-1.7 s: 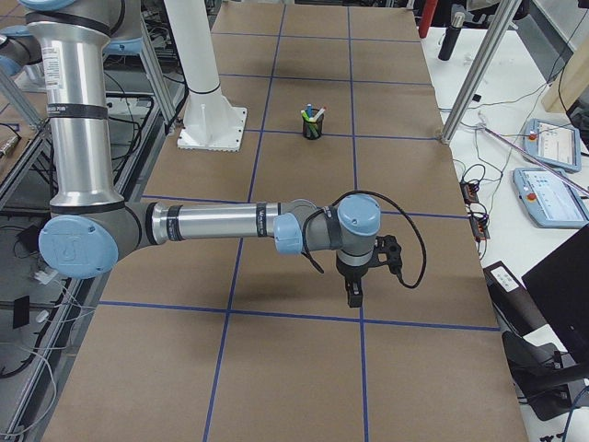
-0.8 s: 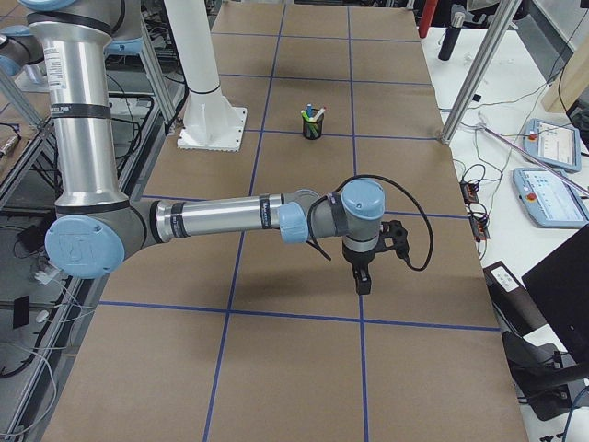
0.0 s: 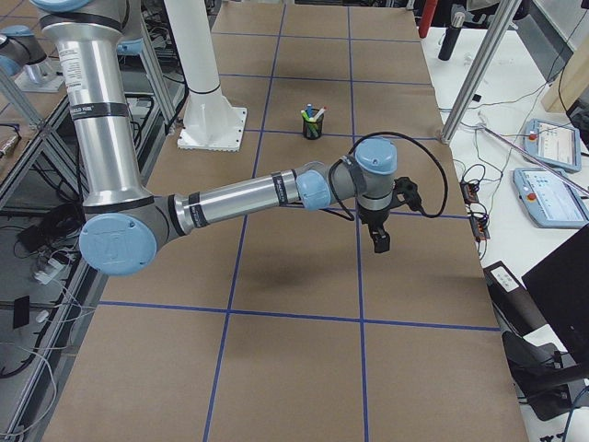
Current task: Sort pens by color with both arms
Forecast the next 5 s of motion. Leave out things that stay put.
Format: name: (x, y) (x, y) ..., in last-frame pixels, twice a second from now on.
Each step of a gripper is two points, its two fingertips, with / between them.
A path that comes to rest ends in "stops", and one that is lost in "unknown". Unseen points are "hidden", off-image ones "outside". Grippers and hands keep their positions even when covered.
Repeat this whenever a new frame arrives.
robot's left gripper: outside outside/(348, 4) (353, 16)/(350, 21) (349, 31)/(347, 35) (348, 33)/(347, 37) (349, 34)/(347, 39) stops
robot's right gripper: (366, 224)/(378, 250) (367, 180)/(377, 203) (359, 140)/(364, 163) (345, 122)/(345, 143) (329, 101)/(326, 117) (326, 88)/(319, 99) (321, 89)/(315, 96) (311, 101)/(308, 105) (310, 106)/(309, 109) stops

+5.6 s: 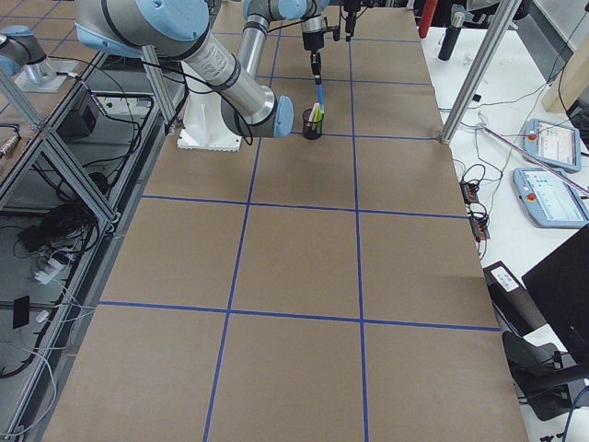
blue marker: (320, 98) (338, 94) (363, 103) (382, 122) (387, 142) (387, 163) (384, 168) stops
robot's left gripper: (350, 37)/(347, 42) (350, 37)/(347, 42) (350, 37)/(347, 42) (350, 37)/(347, 42) (350, 37)/(347, 42) (350, 37)/(347, 42) (351, 37)/(347, 42) (352, 39)/(350, 43) (341, 58)/(343, 62) (324, 75)/(328, 82) (317, 92)/(320, 101)
robot's right gripper: (319, 84)/(318, 85) (331, 73)/(330, 75) (356, 89)/(356, 92) (383, 113)/(384, 116) (394, 133)/(394, 136) (388, 144)/(388, 148) (384, 136)/(385, 148) (385, 137)/(386, 153) (377, 143)/(378, 159) (358, 153)/(363, 170) (349, 155)/(355, 172)

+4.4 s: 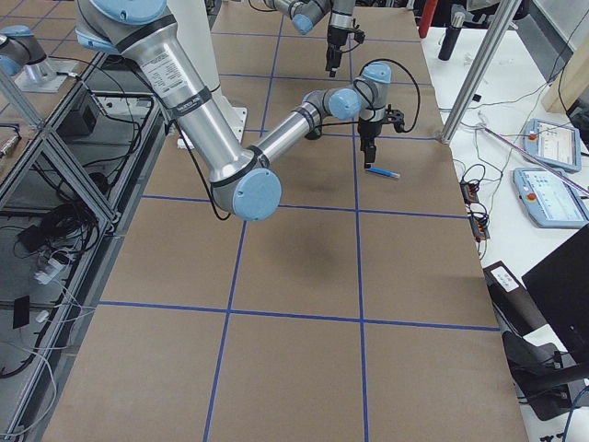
robot's left gripper: (328, 71)/(332, 77) (317, 89)/(320, 97) (319, 100)/(321, 106) (320, 104)/(321, 108) (321, 105)/(321, 109) (320, 106)/(321, 108) (320, 105)/(320, 107) (322, 95)/(322, 97) (329, 76)/(329, 77) (345, 71)/(346, 72) (369, 87)/(370, 87)
robot's right gripper: (364, 151)/(368, 167) (349, 155)/(355, 172) stops

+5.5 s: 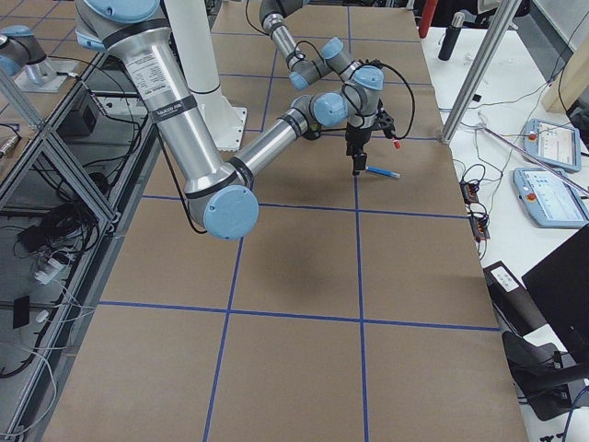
white marker with red cap: (391, 135) (390, 145) (388, 154) (387, 162) stops
robot's left gripper: (384, 115)/(385, 116) (389, 132)/(391, 133) (389, 138)/(390, 138) (382, 136)/(389, 140) (377, 132)/(383, 136) (365, 112)/(369, 120) (349, 74)/(349, 83) (347, 51)/(343, 59) (352, 41)/(345, 49) stops
robot's right gripper: (349, 156)/(355, 174) (349, 157)/(355, 176) (349, 157)/(355, 175) (349, 158)/(355, 176) (349, 157)/(355, 175) (351, 153)/(356, 171) (350, 139)/(352, 157) (339, 117)/(336, 134) (328, 104)/(321, 119) (319, 100)/(311, 111) (313, 103)/(307, 111)

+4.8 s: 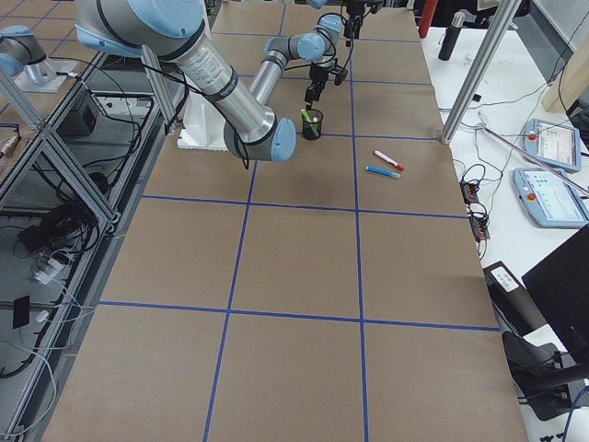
robot's right gripper: (315, 101)/(308, 110) (309, 107)/(306, 112) (306, 111)/(304, 115) (303, 110)/(301, 114) stops

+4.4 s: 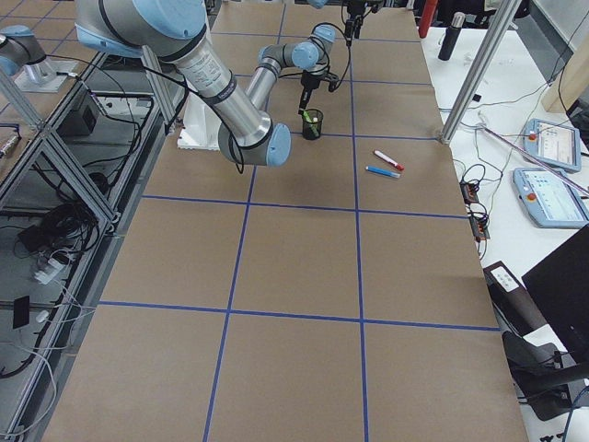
green marker: (310, 123) (312, 121) (313, 118) (321, 110) (336, 97) (351, 84) (380, 96) (395, 111) (395, 128) (396, 144) (396, 149)
robot's right gripper: (301, 111)/(300, 115) (301, 111)/(300, 114) (302, 110)/(301, 112) (301, 97)/(300, 99) (309, 76)/(308, 78) (335, 75)/(335, 77) (367, 88)/(367, 91) (387, 113)/(387, 116) (389, 135)/(389, 137) (385, 142)/(385, 144) (384, 135)/(383, 145)

